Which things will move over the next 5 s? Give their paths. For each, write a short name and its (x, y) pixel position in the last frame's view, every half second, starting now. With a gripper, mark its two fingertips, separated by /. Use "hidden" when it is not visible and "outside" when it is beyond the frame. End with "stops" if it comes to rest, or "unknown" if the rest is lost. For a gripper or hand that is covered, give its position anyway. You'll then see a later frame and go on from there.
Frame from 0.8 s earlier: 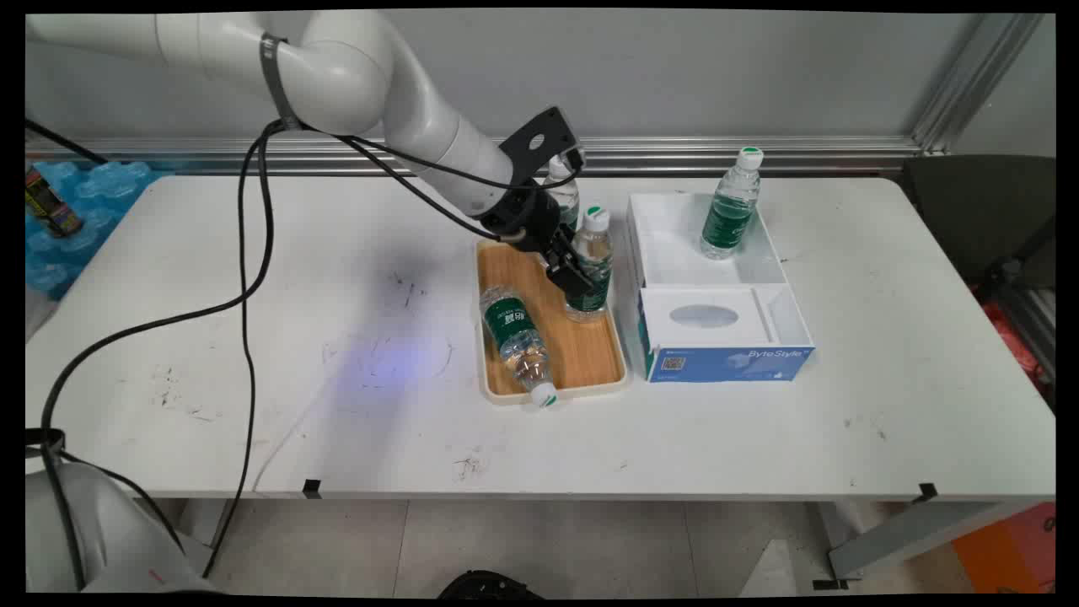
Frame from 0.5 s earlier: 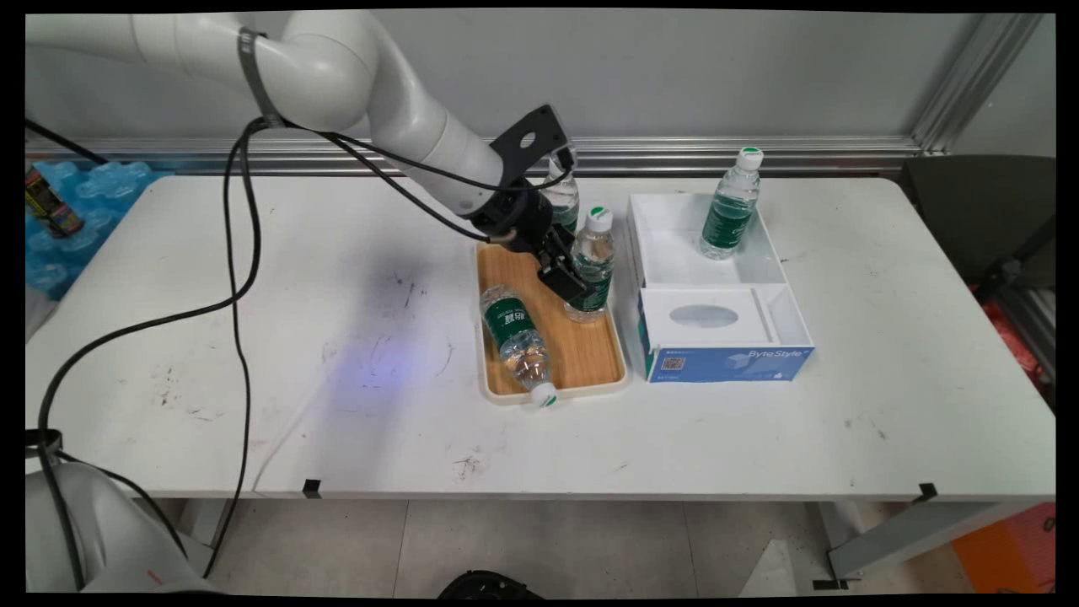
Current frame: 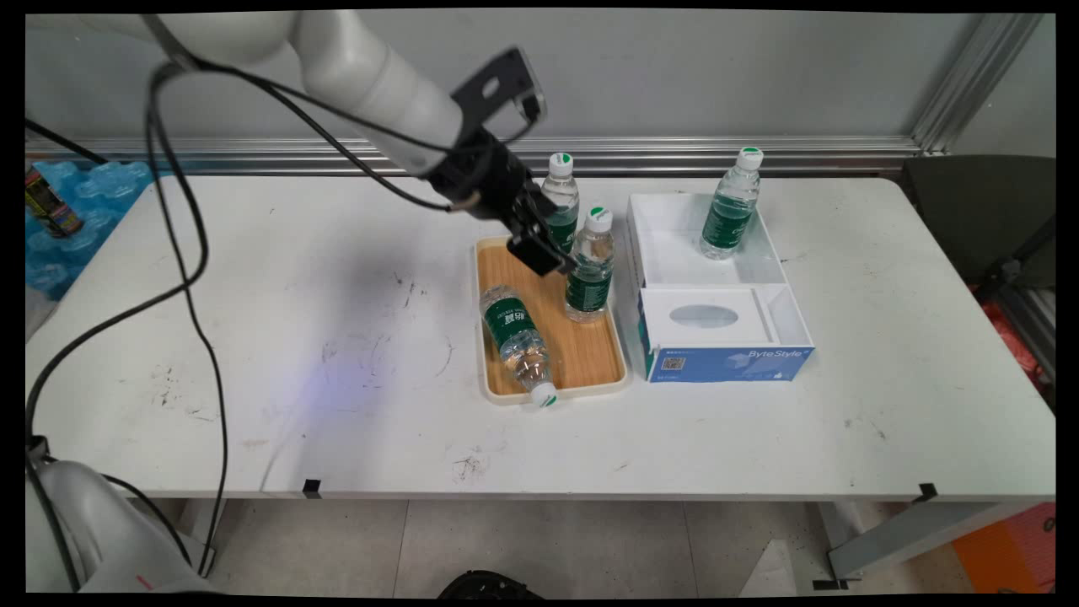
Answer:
water bottle with green label: (730, 207) (730, 207) (730, 207) (730, 207) (730, 207) (730, 207) (730, 207) (733, 207) (738, 183) (737, 132) (667, 106)
black robot gripper: (548, 273)/(570, 260) (599, 230)/(614, 216) (649, 188)/(659, 173) (694, 157)/(698, 142) (715, 178)/(716, 160) (737, 198)/(734, 177) (752, 215)/(746, 191) (754, 217)/(748, 198) (758, 194)/(753, 176) (761, 144)/(755, 125) (691, 120)/(687, 100)

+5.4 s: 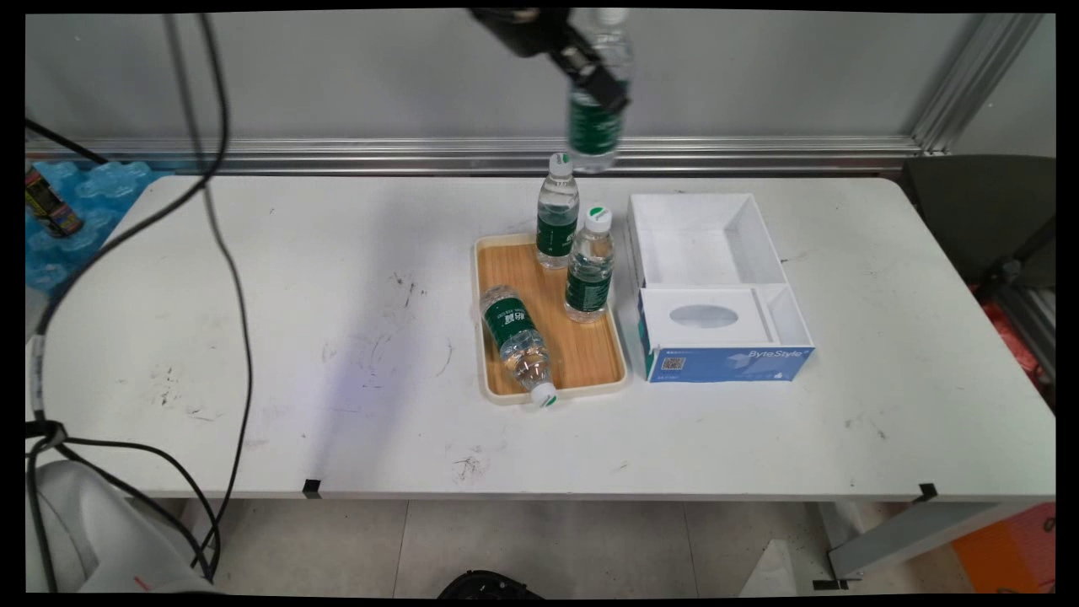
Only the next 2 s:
water bottle with green label: (597, 91) (502, 112) (476, 155) (490, 197) (502, 221)
black robot gripper: (620, 106)/(619, 86) (520, 133)/(523, 113) (492, 173)/(497, 154) (503, 214)/(508, 196) (514, 238)/(519, 221)

